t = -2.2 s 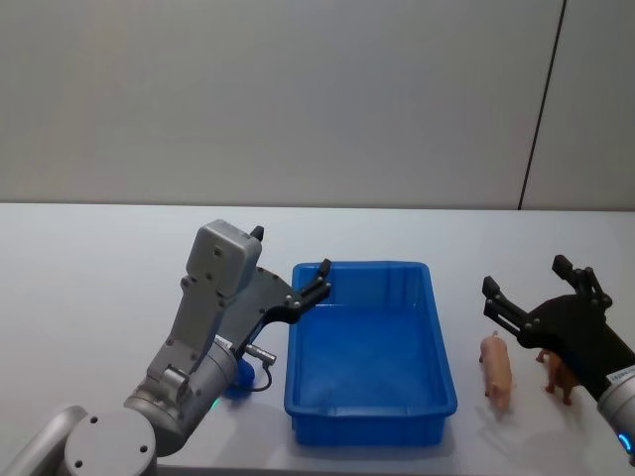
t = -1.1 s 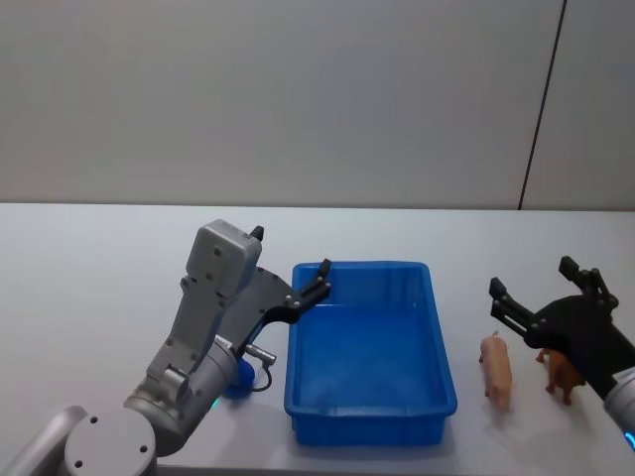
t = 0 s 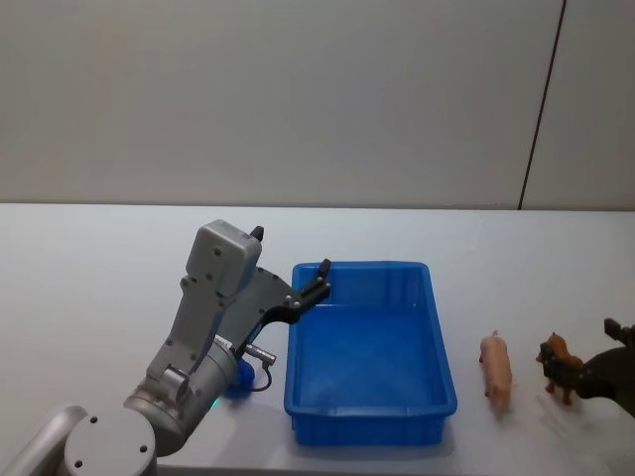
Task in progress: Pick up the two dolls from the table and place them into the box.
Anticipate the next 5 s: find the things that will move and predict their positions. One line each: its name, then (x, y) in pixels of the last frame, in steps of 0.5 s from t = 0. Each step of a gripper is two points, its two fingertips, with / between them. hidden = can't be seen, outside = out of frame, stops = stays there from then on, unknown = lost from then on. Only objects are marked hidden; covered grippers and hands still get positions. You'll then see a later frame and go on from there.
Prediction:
brown toy lion: (562, 368) (562, 368) (563, 366) (563, 344) (516, 301) (470, 258) (398, 330) (366, 365) (347, 384) stops
robot's right gripper: (542, 354)/(601, 329) (534, 376)/(588, 352) (542, 378)/(572, 365) (545, 357)/(570, 346) (522, 299)/(548, 287) (452, 276)/(477, 260) (399, 302)/(425, 283) (372, 311)/(421, 275) (410, 307)/(462, 274) (454, 337)/(508, 306) (472, 365)/(526, 337)

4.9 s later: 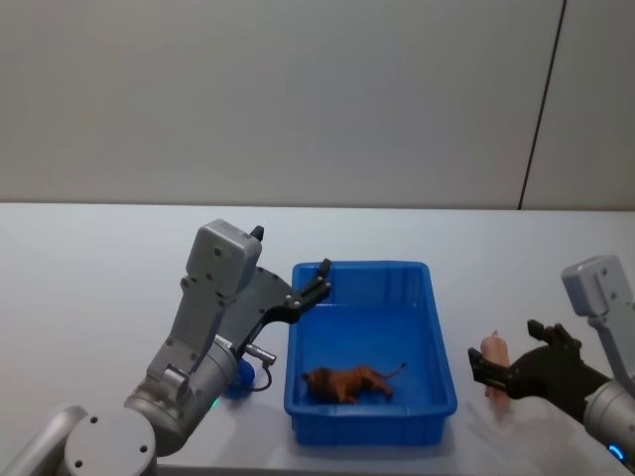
pink toy pig: (496, 371) (496, 371) (497, 369) (501, 348) (484, 301) (441, 283) (385, 326) (355, 351) stops
robot's left gripper: (257, 230)/(320, 261) (257, 230)/(320, 261) (257, 230)/(320, 261) (257, 230)/(320, 261) (257, 230)/(320, 261) (257, 230)/(320, 261) (257, 230)/(320, 261) (257, 230)/(320, 261) (257, 230)/(320, 261) (244, 242)/(306, 275) (199, 285)/(260, 317)
robot's right gripper: (471, 360)/(526, 332) (469, 381)/(522, 355) (476, 386)/(509, 370) (488, 371)/(508, 362) (481, 313)/(501, 304) (425, 286)/(445, 276) (384, 314)/(418, 294) (402, 308)/(455, 278) (448, 306)/(502, 277) (465, 307)/(519, 279) (470, 307)/(524, 279)

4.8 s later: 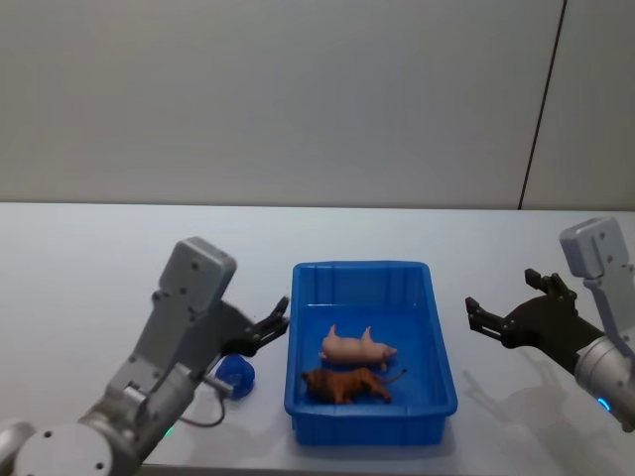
round blue toy: (235, 377) (235, 377) (235, 377) (235, 377) (235, 377) (235, 377) (234, 371) (246, 324) (310, 278) (321, 305) (320, 308)
robot's left gripper: (216, 267)/(277, 300) (186, 307)/(247, 337) (197, 321)/(253, 352) (214, 330)/(264, 362) (216, 343)/(264, 374) (217, 352)/(256, 378) (223, 355)/(248, 371) (232, 304)/(254, 320) (304, 258)/(321, 273) (345, 227)/(384, 265) (332, 210)/(381, 254)

